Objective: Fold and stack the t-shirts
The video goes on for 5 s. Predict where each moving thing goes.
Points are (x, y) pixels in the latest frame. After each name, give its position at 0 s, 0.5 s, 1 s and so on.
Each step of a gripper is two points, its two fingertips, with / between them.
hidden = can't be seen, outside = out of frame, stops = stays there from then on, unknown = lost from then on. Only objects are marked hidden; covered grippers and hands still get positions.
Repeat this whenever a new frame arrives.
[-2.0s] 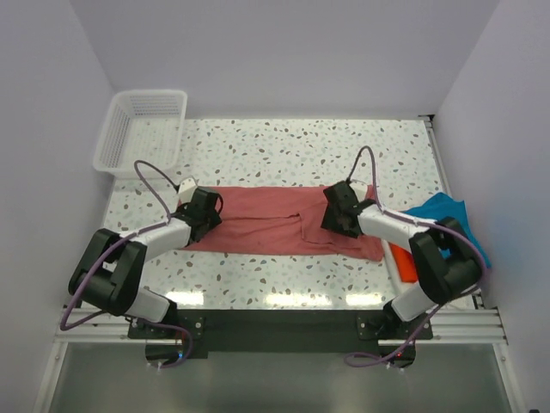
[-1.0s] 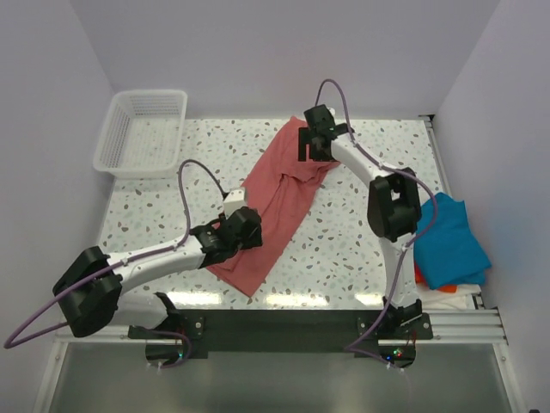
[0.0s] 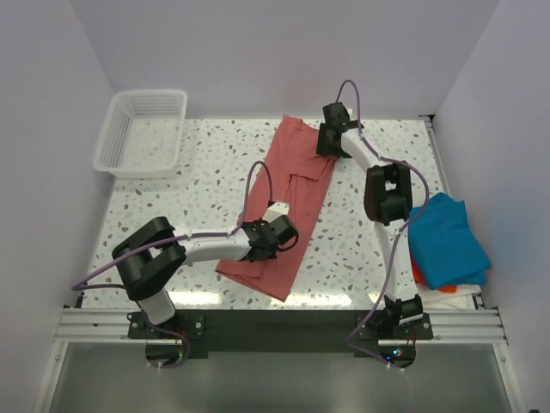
salmon-red t-shirt: (285, 208) (293, 210) (295, 211) (295, 211) (295, 211) (294, 212) (292, 215) (295, 199) (296, 191) (296, 186) (296, 184)
robot's left gripper: (262, 246)/(268, 248) (279, 249)/(293, 252) (243, 256)/(260, 256) (235, 271)/(250, 271) (236, 274)/(249, 274) (251, 280)/(251, 280) (254, 287)/(254, 287) (261, 236)/(261, 236) (265, 205)/(265, 205) (266, 186)/(266, 186) (249, 175)/(265, 170)
robot's right gripper: (325, 154)/(344, 156) (328, 142)/(352, 144) (316, 227)/(339, 230) (307, 282)/(327, 285) (302, 289)/(319, 294) (312, 293)/(312, 293) (317, 285)/(317, 285) (321, 242)/(321, 242) (321, 217)/(321, 217) (321, 198)/(321, 198) (323, 181)/(342, 190)

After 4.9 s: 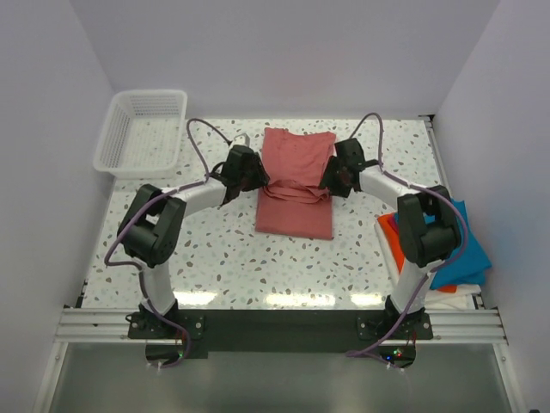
robot's left gripper: (258, 181)/(268, 178) (264, 177)/(265, 177) (278, 200)/(278, 200) (271, 187)/(273, 187) (263, 173)/(276, 172) (274, 190)/(276, 190) (275, 182)/(279, 182) (269, 182)/(274, 182) (267, 183)/(272, 182) (275, 176)/(280, 175) (267, 181)/(271, 180)
robot's right gripper: (321, 188)/(332, 192) (318, 196)/(321, 197) (317, 212)/(317, 212) (316, 194)/(316, 194) (324, 178)/(324, 178) (324, 176)/(335, 178) (306, 194)/(316, 195) (315, 185)/(325, 189) (317, 182)/(325, 184) (310, 175)/(318, 177) (317, 180)/(324, 183)

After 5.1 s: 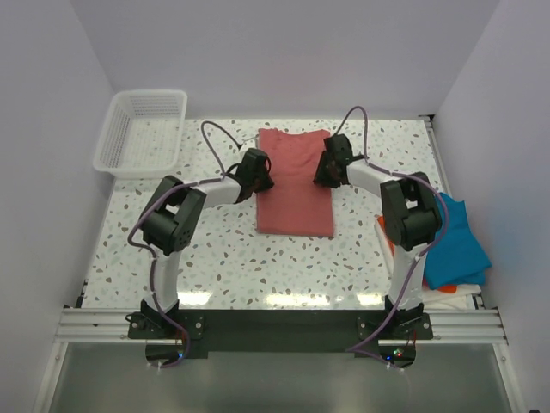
salmon-red t-shirt: (295, 183) (289, 205) (293, 207) (294, 207) (294, 207) (294, 207) (294, 208) (293, 225) (293, 222) (294, 203) (293, 187)
robot's left gripper: (266, 183)/(270, 182) (255, 205)/(259, 204) (238, 203)/(253, 198) (237, 261)/(251, 259) (245, 261)/(256, 258) (250, 258)/(260, 253) (255, 256)/(255, 256) (255, 279)/(255, 279) (256, 261)/(256, 261) (262, 193)/(262, 193) (258, 150)/(271, 144)
robot's right gripper: (317, 182)/(323, 184) (312, 203)/(319, 206) (318, 206)/(338, 212) (321, 265)/(339, 270) (323, 261)/(337, 271) (322, 260)/(328, 266) (323, 262)/(323, 262) (322, 285)/(322, 285) (329, 265)/(329, 265) (331, 205)/(331, 205) (323, 155)/(338, 162)

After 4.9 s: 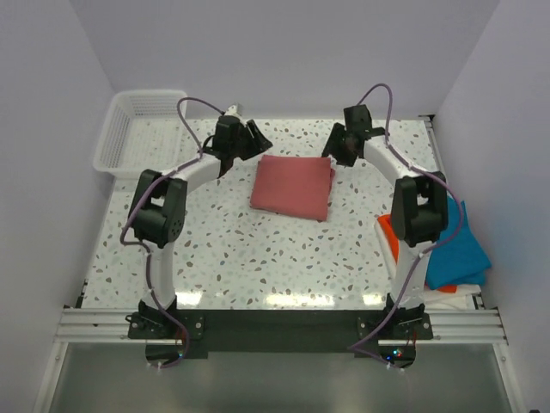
salmon-red t-shirt: (293, 187) (293, 187) (294, 187) (309, 186) (355, 178) (394, 176) (435, 178) (439, 220) (442, 239) stops
robot's left gripper: (260, 149)/(271, 144) (254, 155)/(263, 152) (272, 193)/(273, 193) (265, 175)/(271, 175) (265, 170)/(271, 169) (269, 175)/(275, 174) (271, 176)/(277, 176) (278, 181)/(284, 181) (280, 202)/(288, 202) (256, 199)/(266, 200) (222, 216)/(237, 218)
robot's right gripper: (324, 156)/(336, 162) (322, 183)/(342, 192) (317, 189)/(320, 190) (341, 190)/(341, 190) (389, 165)/(389, 165) (420, 159)/(420, 159) (446, 153)/(446, 153) (457, 183)/(468, 196) (432, 207)/(458, 236) (322, 211)/(351, 215) (327, 225)/(357, 226)

